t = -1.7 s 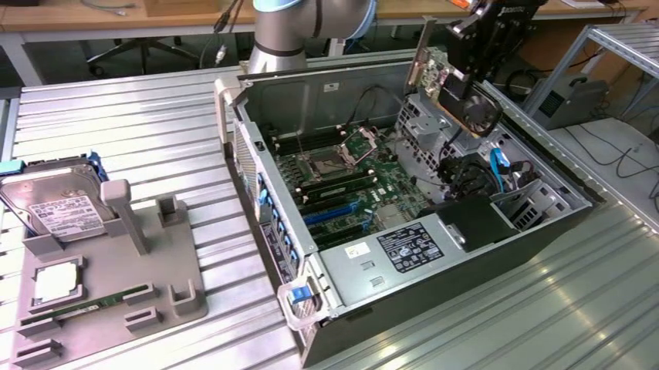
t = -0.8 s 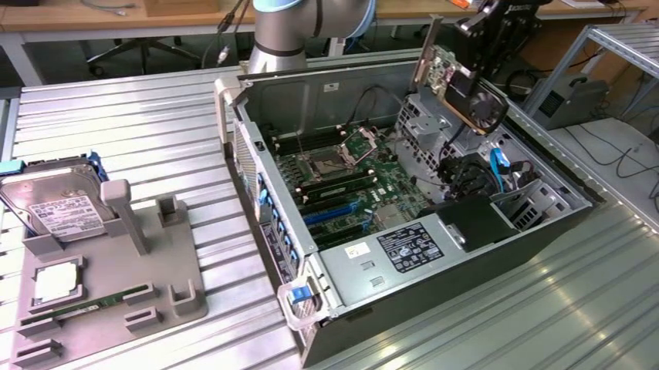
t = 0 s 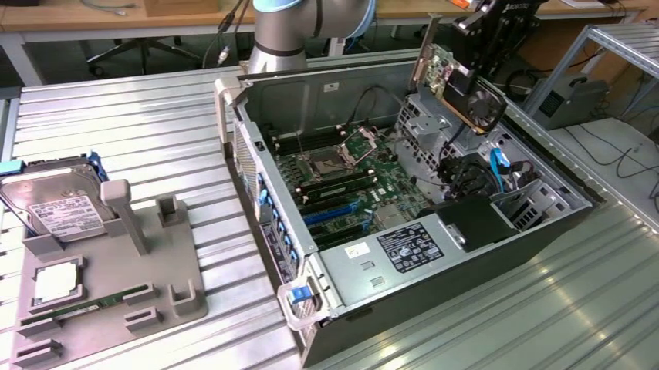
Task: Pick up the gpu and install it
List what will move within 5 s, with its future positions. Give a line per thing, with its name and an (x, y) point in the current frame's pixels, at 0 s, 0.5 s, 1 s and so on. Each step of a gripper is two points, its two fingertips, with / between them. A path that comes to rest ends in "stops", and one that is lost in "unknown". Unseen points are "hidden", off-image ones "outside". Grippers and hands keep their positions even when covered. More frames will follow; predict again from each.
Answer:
robot gripper: (459, 82)/(468, 77) (459, 82)/(468, 77) (460, 82)/(468, 77) (460, 82)/(468, 77) (463, 81)/(471, 76) (466, 81)/(472, 76) (468, 81)/(473, 76) (471, 81)/(475, 76) (473, 81)/(476, 76) stops

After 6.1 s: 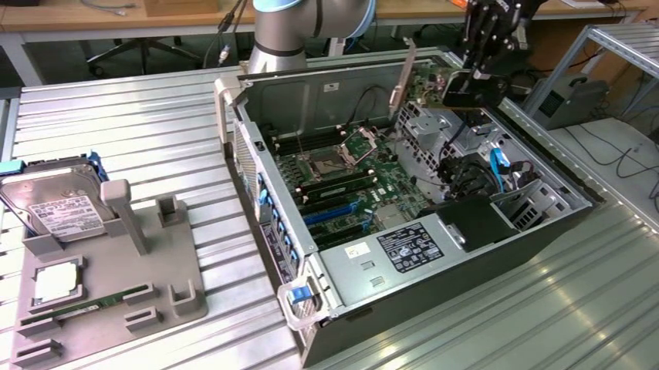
graphics card: (449, 86) (448, 87) (448, 88) (447, 88) (445, 88) (441, 89) (436, 91) (427, 93) (418, 95) (410, 97) (407, 98)
robot gripper: (480, 80)/(477, 74) (481, 80)/(477, 74) (482, 79)/(477, 74) (481, 79)/(475, 74) (479, 79)/(473, 74) (475, 80)/(469, 75) (469, 81)/(463, 75) (460, 82)/(454, 77) (451, 84)/(445, 79) (442, 86)/(436, 81) (439, 86)/(434, 81)

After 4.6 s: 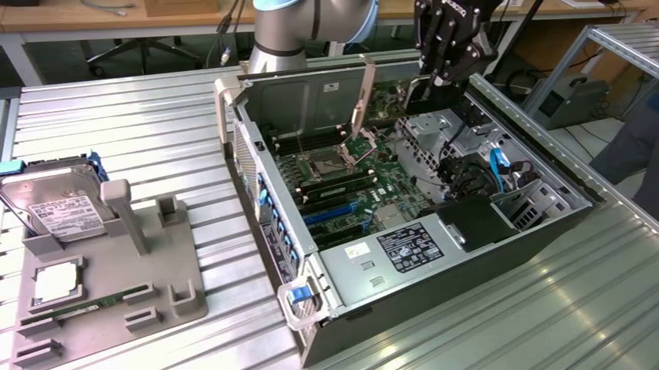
graphics card: (408, 98) (407, 98) (407, 98) (406, 98) (405, 98) (404, 98) (403, 98) (395, 103) (391, 108) (388, 113) (386, 116)
robot gripper: (440, 86)/(435, 81) (439, 86)/(434, 81) (439, 86)/(433, 81) (438, 86)/(433, 81) (437, 86)/(432, 81) (436, 86)/(431, 81) (435, 86)/(429, 81) (426, 91)/(421, 85) (421, 97)/(416, 91) (418, 102)/(414, 97) (416, 106)/(412, 101)

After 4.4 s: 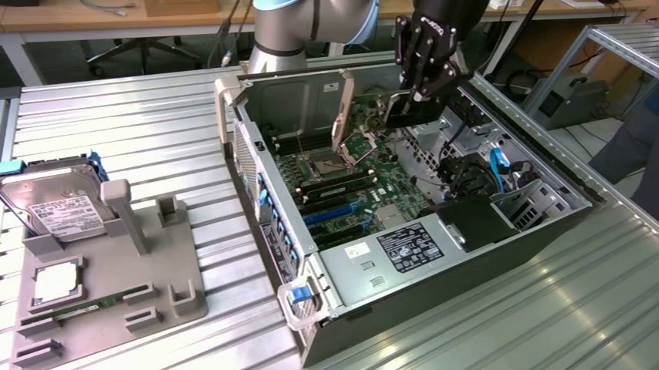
graphics card: (388, 112) (387, 115) (385, 119) (384, 122) (381, 124) (379, 126) (376, 128) (374, 132) (372, 136) stops
robot gripper: (418, 102)/(414, 97) (416, 105)/(412, 100) (414, 108)/(410, 103) (412, 111)/(408, 106) (410, 114)/(405, 109) (407, 116)/(403, 111) (404, 119)/(400, 114) (401, 123)/(397, 118) (399, 127)/(395, 121) stops

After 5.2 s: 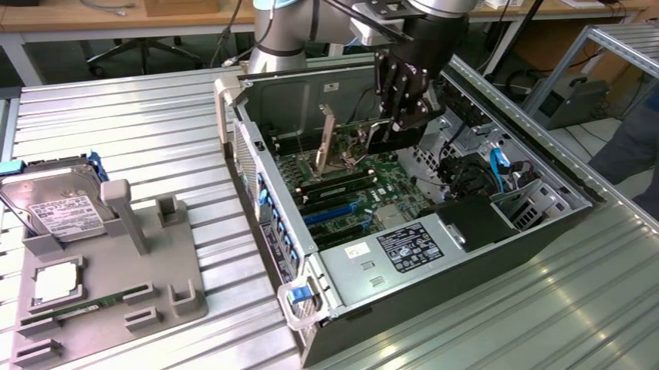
graphics card: (370, 140) (368, 144) (367, 147) (366, 149) (365, 150) (363, 151) (359, 153) (356, 158) (354, 163) (352, 167) (351, 170)
robot gripper: (396, 132)/(392, 126) (395, 135)/(391, 130) (394, 139)/(390, 134) (392, 142)/(388, 137) (392, 143)/(387, 137) (389, 144)/(385, 138) (385, 145)/(381, 140) (382, 149)/(378, 144) (379, 155)/(376, 150) (376, 160)/(373, 155) (374, 164)/(371, 159)

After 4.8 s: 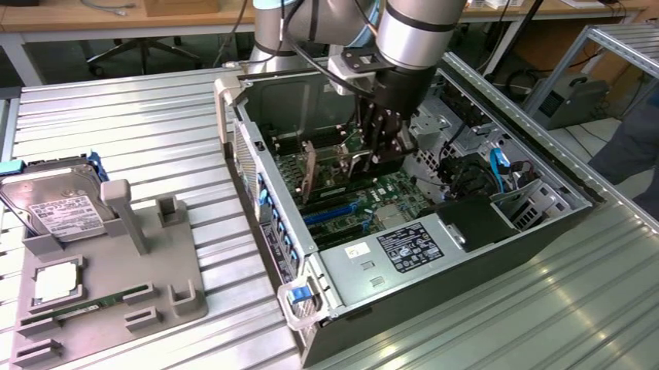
graphics card: (351, 170) (350, 171) (349, 173) (349, 175) (348, 177) (345, 180) (343, 183) (342, 185) (341, 186) (341, 187) (337, 190)
robot gripper: (375, 163)/(372, 158) (374, 166)/(371, 160) (373, 168)/(370, 163) (372, 170)/(368, 165) (370, 172)/(367, 167) (368, 176)/(365, 171) (366, 179)/(363, 174) (364, 182)/(361, 177) (364, 184)/(360, 178) (364, 185)/(360, 180) (359, 188)/(356, 182)

